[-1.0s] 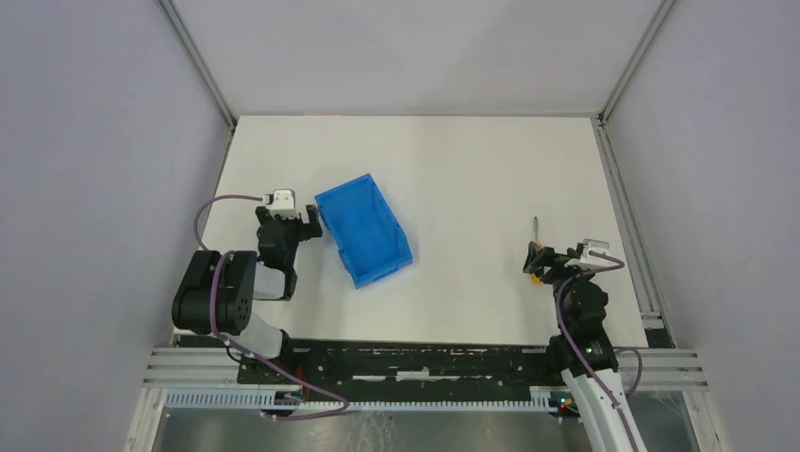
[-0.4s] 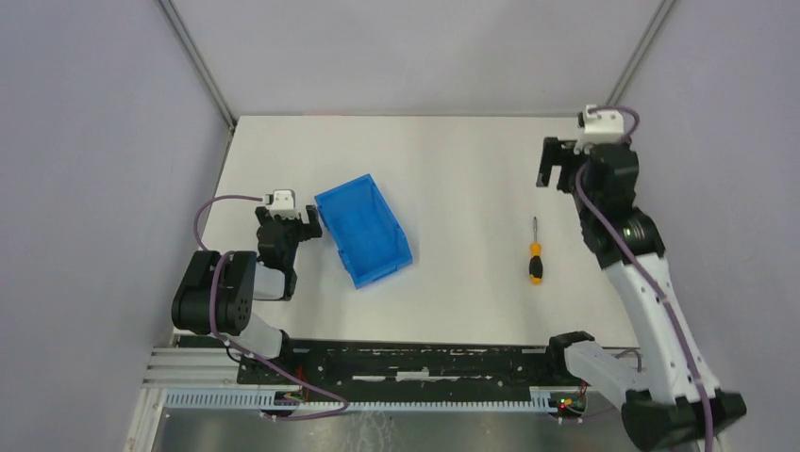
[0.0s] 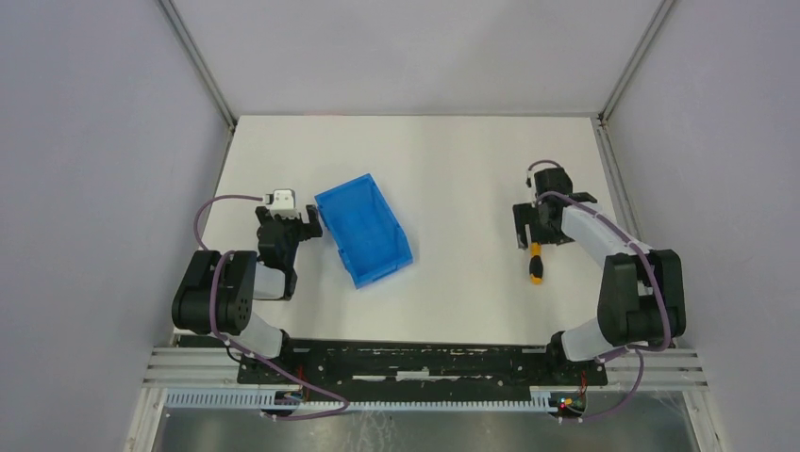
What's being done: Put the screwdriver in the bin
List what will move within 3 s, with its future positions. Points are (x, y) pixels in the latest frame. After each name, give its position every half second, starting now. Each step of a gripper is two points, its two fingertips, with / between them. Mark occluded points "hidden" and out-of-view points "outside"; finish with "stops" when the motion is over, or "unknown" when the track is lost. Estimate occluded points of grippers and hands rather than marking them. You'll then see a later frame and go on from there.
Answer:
screwdriver with black and orange handle: (535, 253) (539, 234) (526, 185) (358, 209) (370, 243) stops
right gripper: (521, 247)/(554, 245) (532, 240)/(545, 239) (521, 193)/(534, 192) (358, 219)/(368, 213) (368, 251)/(378, 245) (354, 229)/(377, 219) (472, 230)/(495, 228)

